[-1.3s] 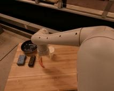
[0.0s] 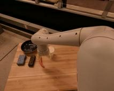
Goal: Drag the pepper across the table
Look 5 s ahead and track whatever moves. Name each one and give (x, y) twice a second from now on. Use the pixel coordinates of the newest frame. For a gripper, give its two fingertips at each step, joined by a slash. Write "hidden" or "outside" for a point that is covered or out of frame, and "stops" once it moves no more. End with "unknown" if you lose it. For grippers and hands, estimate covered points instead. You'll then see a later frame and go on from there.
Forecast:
red chili pepper: (41, 61) (41, 61) (41, 61) (41, 61) (41, 61) (41, 61) (41, 61) (41, 61) (41, 61) (41, 56) (35, 47)
dark rectangular bar: (32, 61) (32, 61) (32, 61) (32, 61) (32, 61) (32, 61) (32, 61) (34, 60) stops
robot's right gripper: (40, 60)/(51, 59) (40, 60)/(51, 59) (40, 60)/(51, 59) (38, 58)/(49, 56) (36, 61)/(47, 58) (38, 59)/(48, 56) (36, 59)/(45, 57) (37, 60)/(43, 58) (40, 60)/(41, 59) (41, 53)/(42, 53) (35, 43)/(36, 43)

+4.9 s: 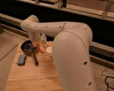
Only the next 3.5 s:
red chili pepper: (39, 48) (16, 40) hidden hidden hidden hidden hidden hidden
robot's right gripper: (37, 45)/(38, 45) (19, 38)/(20, 37) outside outside outside outside outside outside

